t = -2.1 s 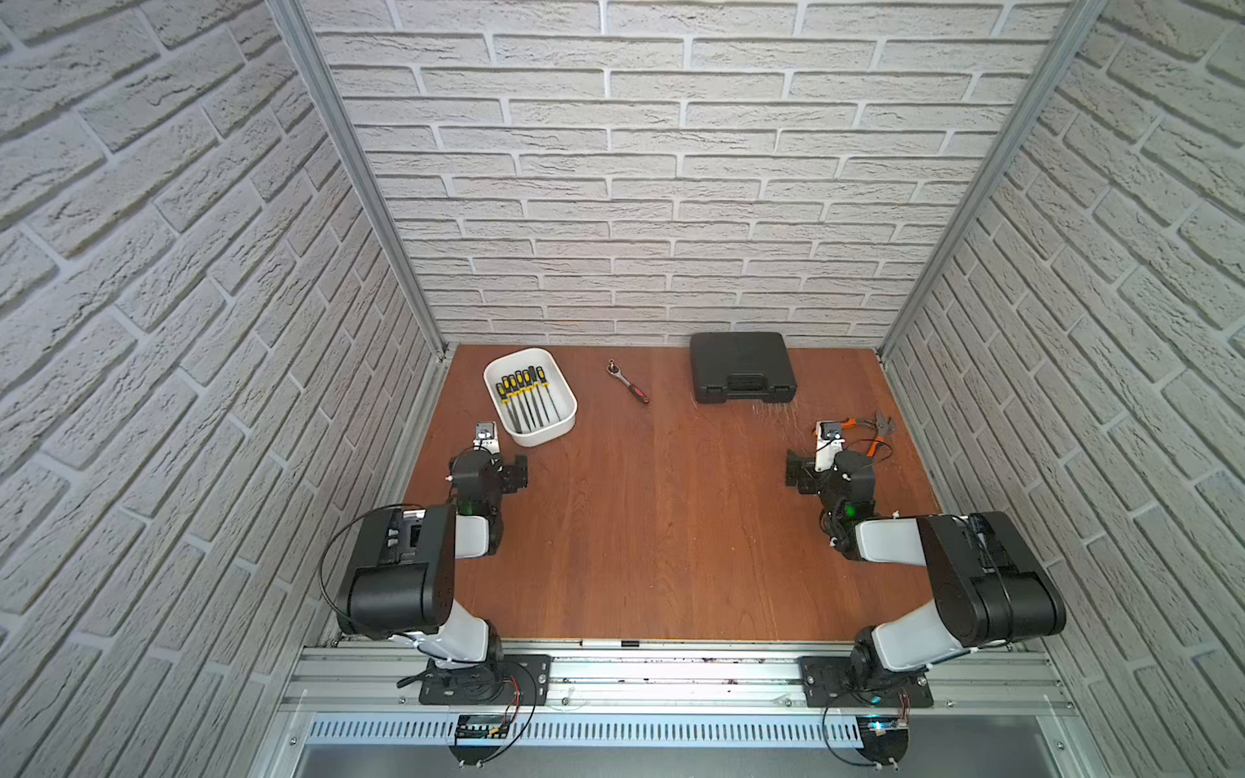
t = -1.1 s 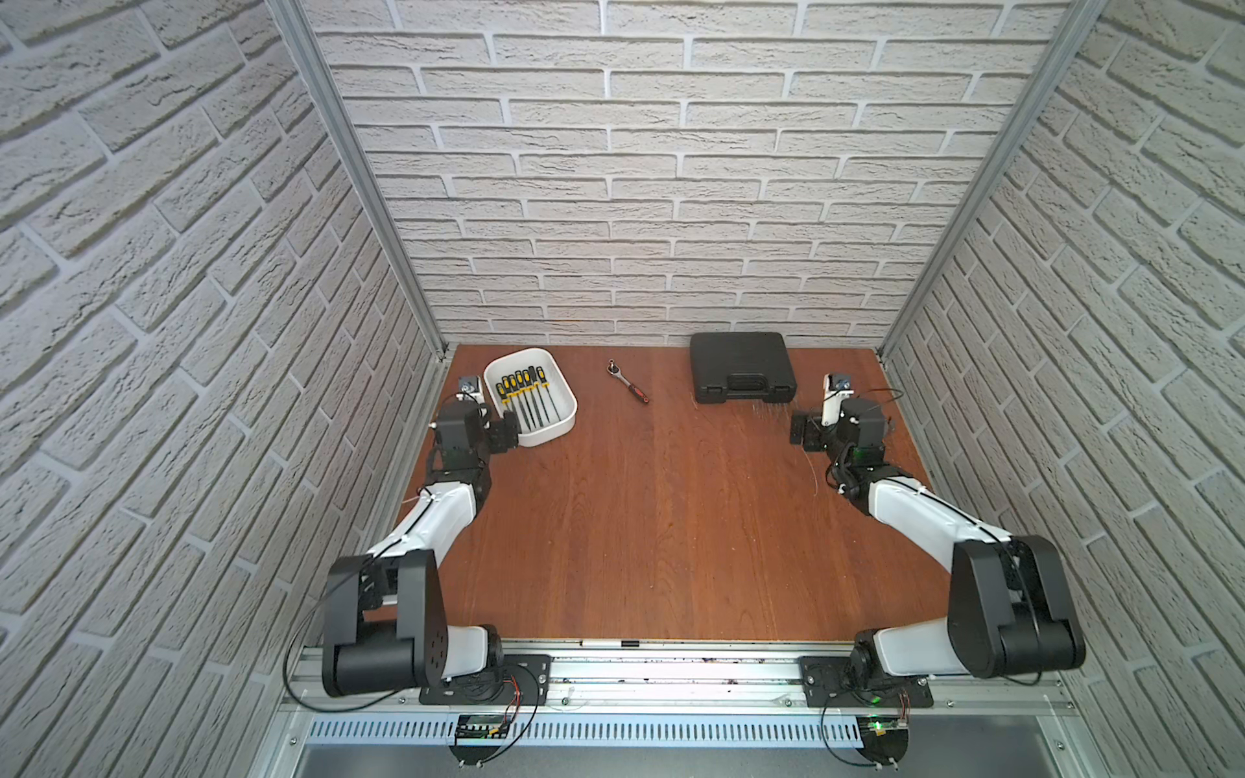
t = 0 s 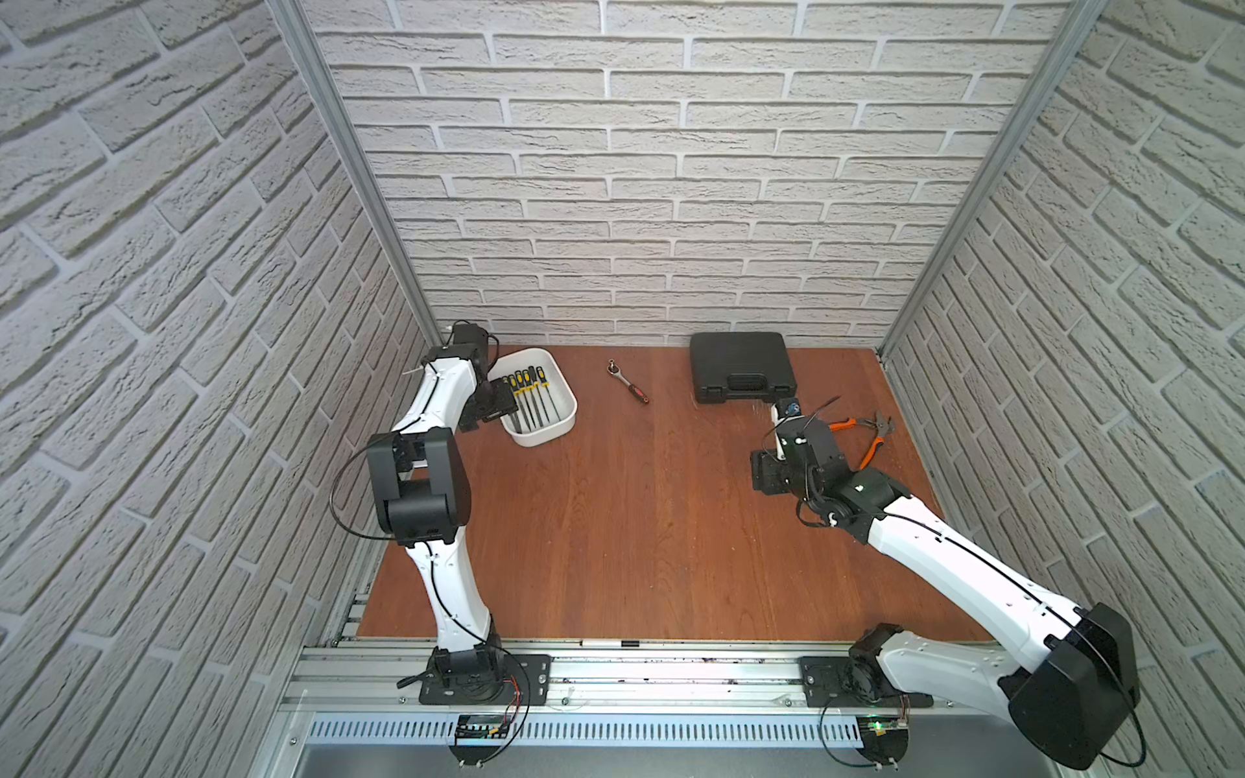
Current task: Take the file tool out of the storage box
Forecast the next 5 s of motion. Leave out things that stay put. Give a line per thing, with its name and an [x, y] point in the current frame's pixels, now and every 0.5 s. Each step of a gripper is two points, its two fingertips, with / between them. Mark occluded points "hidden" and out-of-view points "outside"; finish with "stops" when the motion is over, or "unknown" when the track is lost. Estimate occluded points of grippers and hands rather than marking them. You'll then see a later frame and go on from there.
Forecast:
white plastic storage box: [529, 395] [529, 395] [529, 396] [556, 405] [581, 447] [586, 466] [586, 478] stops
file with yellow-black handle: [508, 407] [508, 407] [509, 408] [535, 412] [559, 453] [564, 472] [564, 484] stops
file with yellow-black handle: [517, 405] [517, 405] [517, 405] [542, 411] [569, 451] [575, 470] [576, 482] stops
file with yellow-black handle: [525, 401] [525, 401] [525, 402] [550, 409] [578, 449] [584, 468] [585, 480] stops
file with yellow-black handle: [533, 399] [533, 399] [533, 399] [558, 407] [586, 449] [592, 468] [593, 480] stops
file with yellow-black handle: [541, 395] [541, 395] [541, 395] [566, 404] [598, 447] [605, 465] [605, 476] stops
file with yellow-black handle: [549, 393] [549, 393] [549, 395] [572, 404] [606, 449] [613, 467] [613, 478] stops
left gripper: [506, 395]/[514, 410] [504, 403]/[512, 413] [505, 411]/[513, 416] [524, 422]/[532, 422] [542, 466]/[549, 466] [544, 488]/[552, 488] [543, 503]/[551, 503] [536, 462]/[547, 476] [522, 431]/[530, 459] [506, 441]/[518, 470] [508, 446]/[520, 475]
right gripper: [755, 486]/[753, 455] [757, 492]/[755, 459] [755, 495]/[753, 464] [753, 499]/[750, 466] [743, 506]/[738, 475] [721, 508]/[714, 477] [696, 508]/[688, 477] [648, 486]/[640, 458] [586, 473]/[589, 456] [553, 481]/[572, 476] [555, 476]/[572, 472]

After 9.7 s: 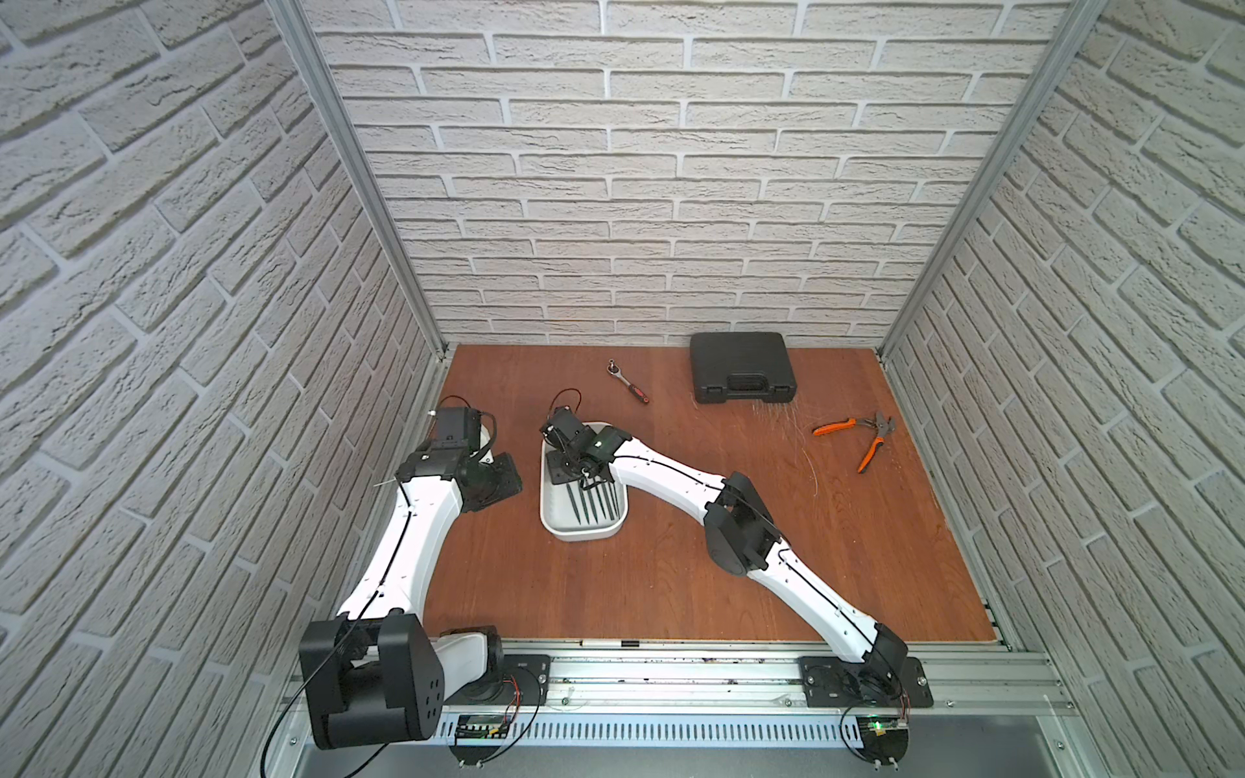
file with yellow-black handle: [566, 484] [564, 486] [586, 473] [622, 473] [657, 481] [659, 490] stops
right gripper: [558, 480]/[566, 478] [556, 482]/[564, 480] [580, 469]/[587, 467] [616, 468]/[624, 467] [651, 476]/[659, 476] [654, 483]/[662, 483] [652, 484]/[665, 484] [625, 473]/[643, 472] [586, 467]/[604, 462] [561, 479]/[581, 473] [558, 482]/[576, 477]

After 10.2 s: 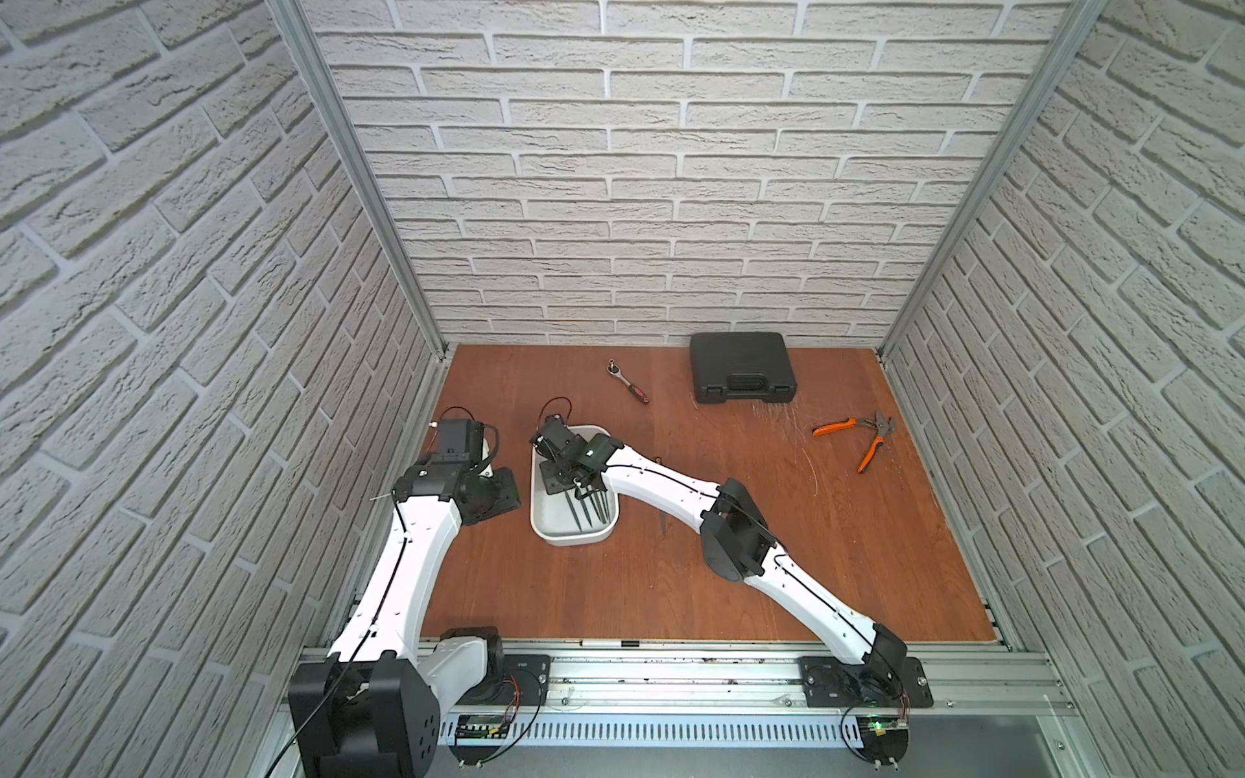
file with yellow-black handle: [566, 490] [562, 490] [578, 477] [656, 460] [666, 474] [675, 488] stops
right gripper: [556, 488]/[566, 486] [554, 490]/[564, 486] [570, 477]/[580, 473] [648, 456]/[658, 456] [659, 468]/[669, 468] [669, 480]/[679, 480] [669, 484]/[679, 484] [663, 482]/[683, 482] [568, 463]/[586, 457] [557, 488]/[577, 480] [560, 486]/[579, 479]

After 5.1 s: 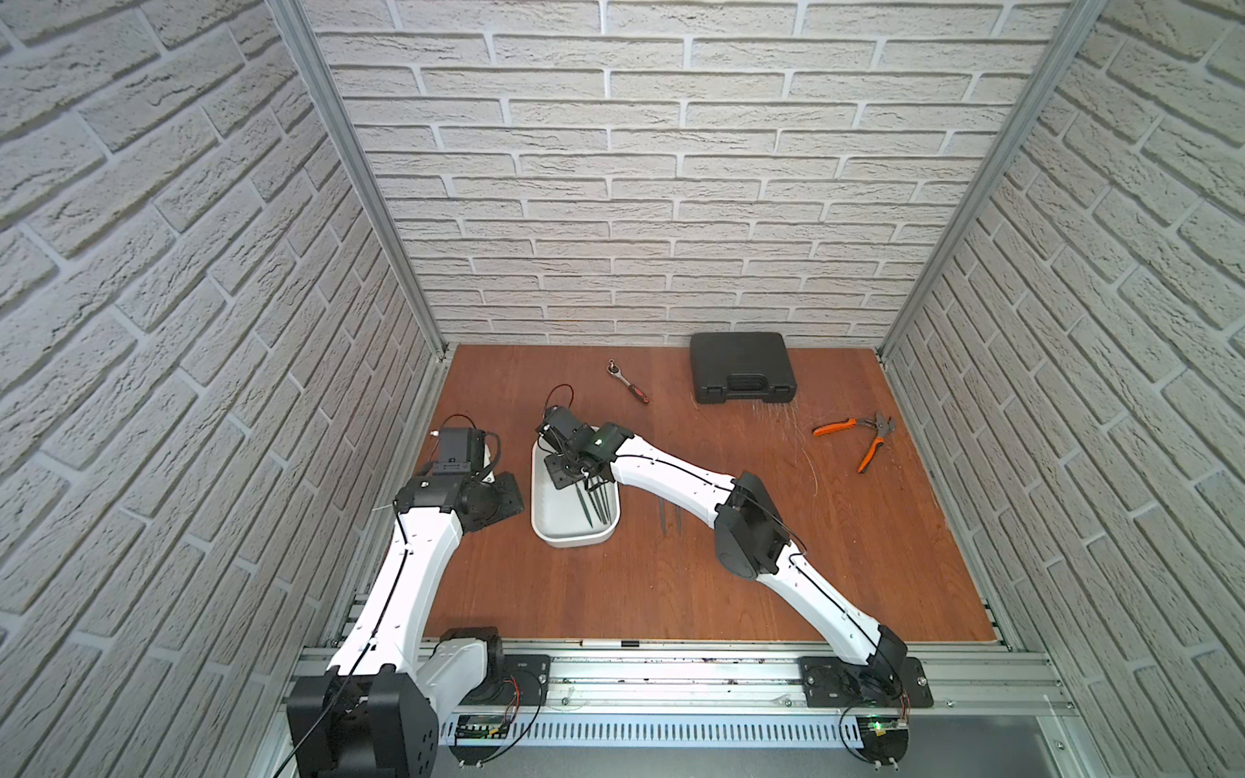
file with yellow-black handle: [578, 488] [578, 488] [574, 486] [583, 472] [652, 458] [693, 478] [693, 489] stops
right gripper: [560, 486]/[580, 478] [564, 492]/[580, 484] [566, 486]/[576, 482] [576, 470]/[585, 468] [644, 454]/[654, 454] [685, 474]/[695, 474] [687, 485]/[696, 485] [687, 488]/[696, 488] [669, 478]/[687, 477] [621, 464]/[640, 462] [568, 482]/[586, 478]

